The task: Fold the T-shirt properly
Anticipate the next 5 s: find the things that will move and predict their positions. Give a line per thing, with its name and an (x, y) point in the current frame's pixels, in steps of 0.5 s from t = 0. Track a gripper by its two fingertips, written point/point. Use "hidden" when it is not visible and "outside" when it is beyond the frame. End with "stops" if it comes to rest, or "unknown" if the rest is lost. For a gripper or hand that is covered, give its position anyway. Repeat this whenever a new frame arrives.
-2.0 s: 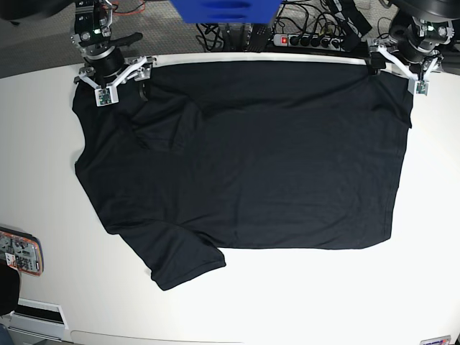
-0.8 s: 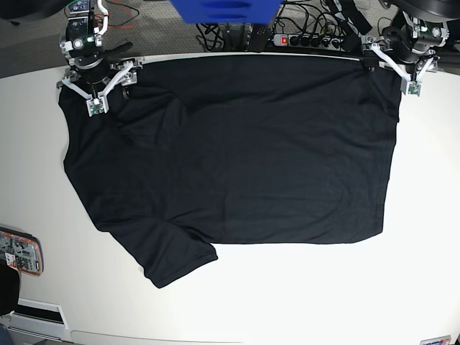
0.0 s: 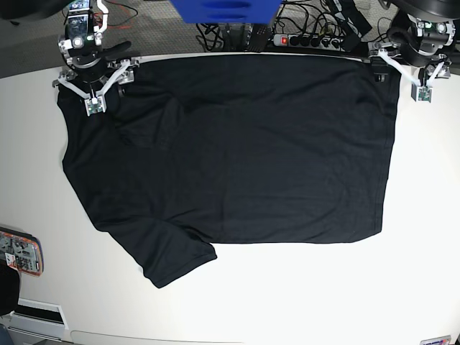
robot's left gripper: (424, 88)/(385, 87) (428, 110)/(389, 111) (433, 137)/(392, 135) (409, 188)/(367, 182) (424, 228)/(389, 226) (410, 247)/(379, 250) (404, 228)/(374, 230) (384, 230)/(353, 230) (378, 229)/(354, 229) (366, 226)/(366, 226) (367, 225)/(366, 225)
robot's right gripper: (111, 87)/(79, 92) (108, 111)/(75, 115) (106, 138)/(72, 141) (123, 181)/(88, 190) (154, 170)/(121, 184) (153, 171)/(120, 185) (153, 171)/(119, 185) (153, 171)/(120, 185) (154, 173)/(120, 187) (156, 177)/(121, 191) (131, 243)/(97, 252)

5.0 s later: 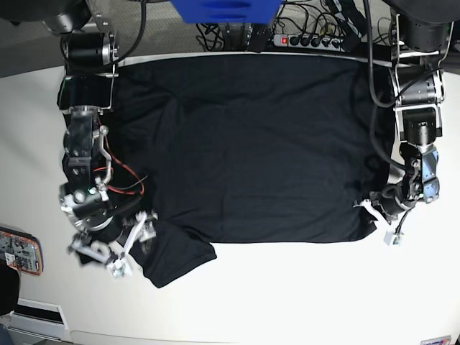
black T-shirt: (226, 155) (226, 155) (227, 154) (227, 154) (229, 149) (233, 142) (236, 137) (234, 127) (232, 119) (230, 113) (228, 109)
robot's left gripper: (367, 225)/(366, 225) (364, 223)/(364, 223) (364, 221)/(363, 221) (363, 220)/(363, 220) (374, 219)/(373, 219) (398, 210)/(397, 209) (392, 206)/(392, 206) (392, 182)/(391, 182) (401, 162)/(400, 162) (395, 140)/(394, 140) (393, 125)/(393, 124)
robot's right gripper: (131, 243)/(97, 252) (134, 235)/(104, 241) (143, 228)/(117, 229) (134, 232)/(134, 232) (135, 237)/(134, 238) (118, 230)/(118, 230) (103, 214)/(102, 215) (104, 183)/(104, 183) (91, 157)/(91, 157) (91, 142)/(90, 142) (82, 124)/(82, 124)

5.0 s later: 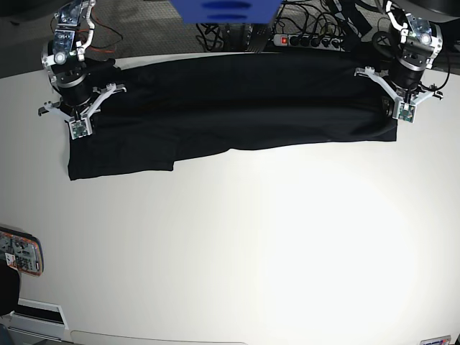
black T-shirt: (228, 109) (228, 107) (228, 106) (230, 105) (231, 105) (231, 105) (231, 105) (230, 106) (233, 116) (236, 148) (236, 151)
robot's left gripper: (393, 124)/(393, 124) (390, 104)/(389, 103) (383, 94)/(382, 94) (397, 95)/(383, 91) (420, 104)/(392, 94) (409, 117)/(380, 111) (367, 113)/(339, 104) (363, 120)/(337, 114) (370, 140)/(345, 133) (373, 165)/(347, 156) (382, 174)/(356, 163)
robot's right gripper: (82, 123)/(82, 124) (85, 109)/(84, 109) (89, 104)/(78, 107) (95, 104)/(73, 108) (95, 105)/(73, 109) (94, 113)/(71, 117) (124, 129)/(101, 135) (133, 143)/(111, 149) (140, 137)/(120, 141) (145, 172)/(125, 176) (142, 191)/(121, 197)

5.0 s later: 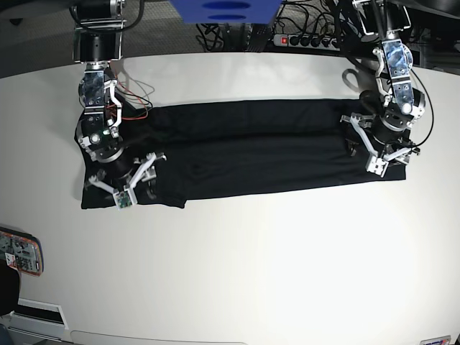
robot's left gripper: (381, 173)/(354, 163) (404, 189)/(374, 179) (443, 166)/(416, 163) (435, 150)/(415, 151) (418, 145)/(397, 144) (419, 146)/(399, 145) (435, 148)/(414, 147) (424, 145)/(404, 144) (430, 141)/(411, 143) (390, 158)/(371, 157) (376, 156)/(374, 156)
robot's right gripper: (142, 186)/(121, 192) (149, 208)/(123, 216) (226, 142)/(204, 157) (230, 138)/(208, 155) (230, 139)/(208, 156) (229, 140)/(207, 156) (230, 140)/(207, 157) (230, 140)/(207, 157) (225, 140)/(203, 156) stops

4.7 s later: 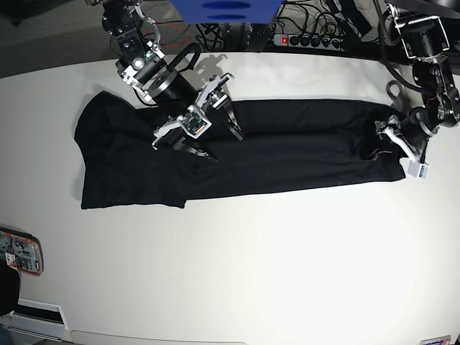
black T-shirt: (235, 151) (249, 152) (263, 152) (256, 153) (238, 153) (230, 153) stops
robot's left gripper: (385, 159)/(366, 158) (383, 160)/(381, 160) (418, 169)/(416, 169) (388, 181)/(385, 180) (327, 187)/(325, 187) (300, 181)/(298, 180) (287, 188)/(254, 163) (261, 173)/(229, 149) (207, 175)/(175, 141) (244, 148)/(211, 111) (284, 154)/(249, 121)
robot's right gripper: (226, 139)/(204, 156) (226, 139)/(204, 156) (225, 139)/(203, 156) (225, 139)/(203, 156) (226, 138)/(204, 155) (226, 138)/(204, 155) (226, 138)/(204, 155) (203, 150)/(180, 164) (183, 173)/(160, 186) (183, 181)/(158, 194) (182, 181)/(158, 194)

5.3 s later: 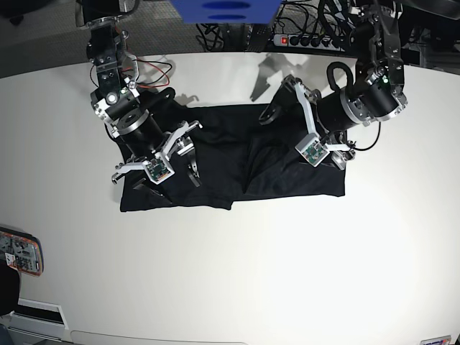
black T-shirt: (227, 153) (227, 153) (227, 153) (227, 153) (227, 153) (228, 153) (228, 153) (228, 153) (215, 157) (199, 162) (164, 171)
robot's left gripper: (299, 164)/(264, 129) (296, 154)/(261, 124) (226, 130)/(199, 97) (236, 153)/(209, 114) (288, 186)/(254, 149) (309, 181)/(269, 146) (316, 176)/(276, 142) stops
robot's right gripper: (182, 181)/(158, 194) (182, 181)/(158, 194) (182, 181)/(158, 194) (138, 192)/(113, 198) (144, 156)/(123, 158) (132, 164)/(110, 166) (135, 151)/(114, 152) (157, 151)/(136, 153) (166, 148)/(160, 149) (133, 165)/(131, 165) (88, 178)/(85, 179)

